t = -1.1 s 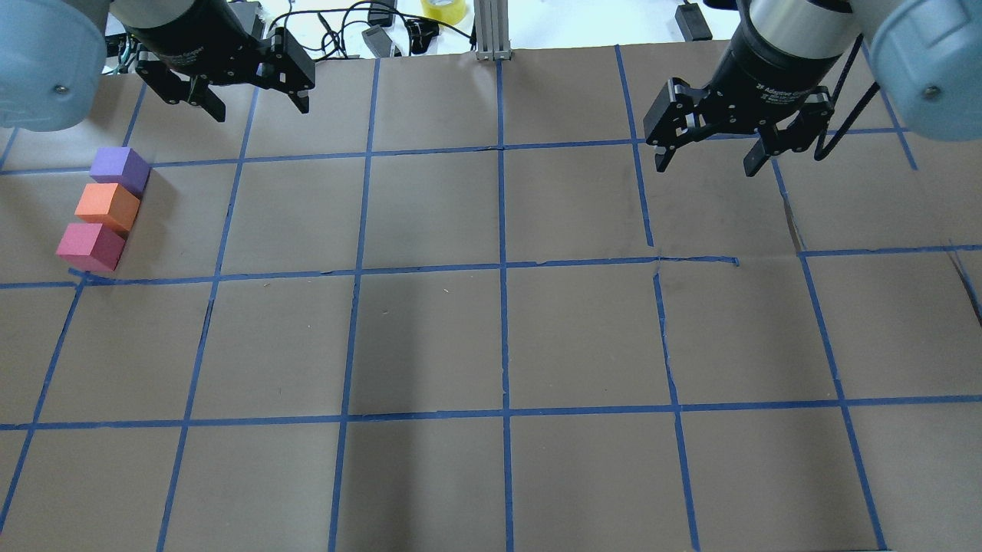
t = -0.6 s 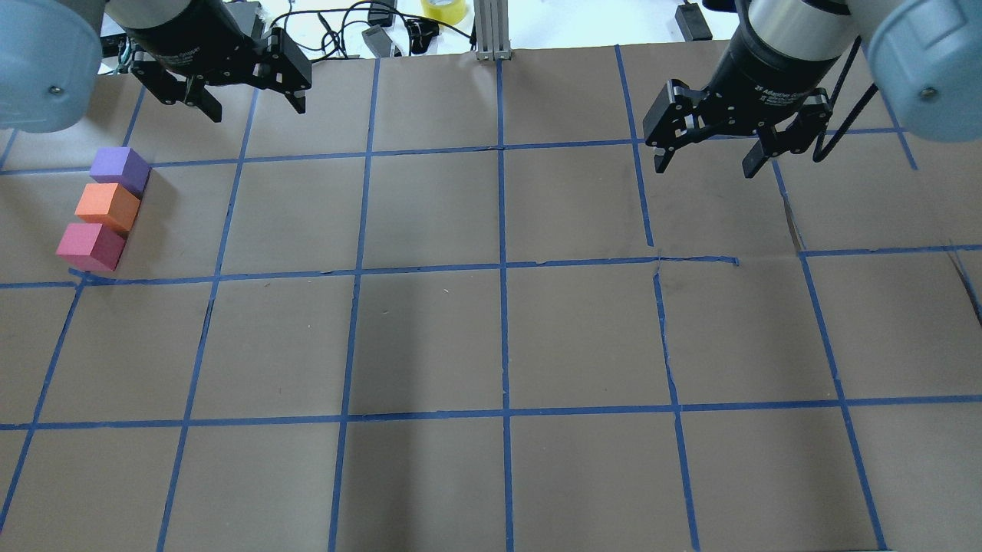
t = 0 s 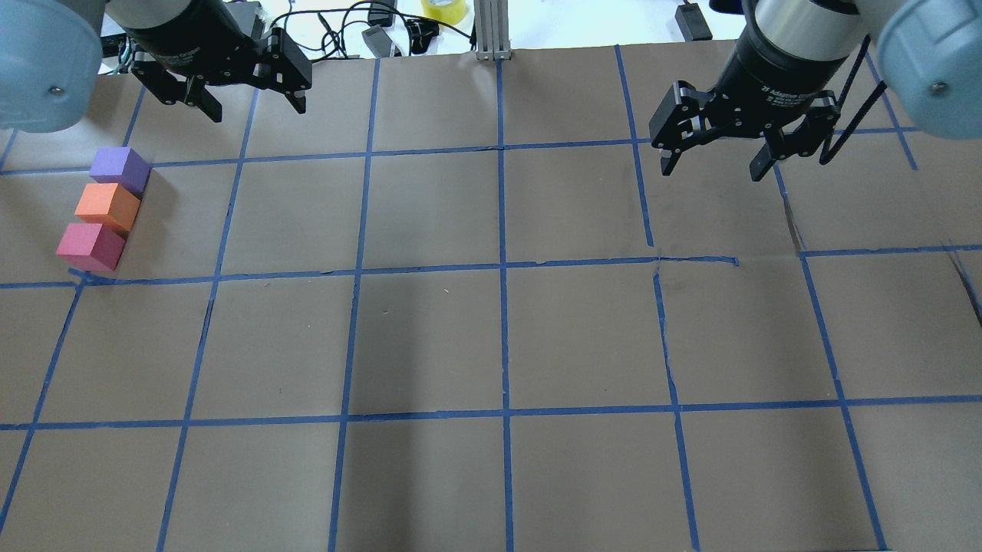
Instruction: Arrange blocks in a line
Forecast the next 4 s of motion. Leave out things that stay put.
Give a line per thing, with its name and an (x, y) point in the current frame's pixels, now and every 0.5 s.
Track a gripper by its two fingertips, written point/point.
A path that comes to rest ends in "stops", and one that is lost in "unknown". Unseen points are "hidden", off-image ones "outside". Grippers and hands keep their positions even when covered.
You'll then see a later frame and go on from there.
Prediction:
robot's left gripper: (223, 115)/(300, 106) (224, 116)/(300, 107) (227, 120)/(303, 111) (228, 120)/(304, 111) (230, 120)/(305, 110) (247, 118)/(320, 107) (228, 116)/(303, 108) (219, 110)/(296, 104) (217, 106)/(296, 99)
robot's right gripper: (669, 168)/(751, 174) (672, 169)/(755, 175) (671, 163)/(752, 168) (673, 156)/(755, 160) (674, 151)/(756, 155) (672, 142)/(755, 146) stops

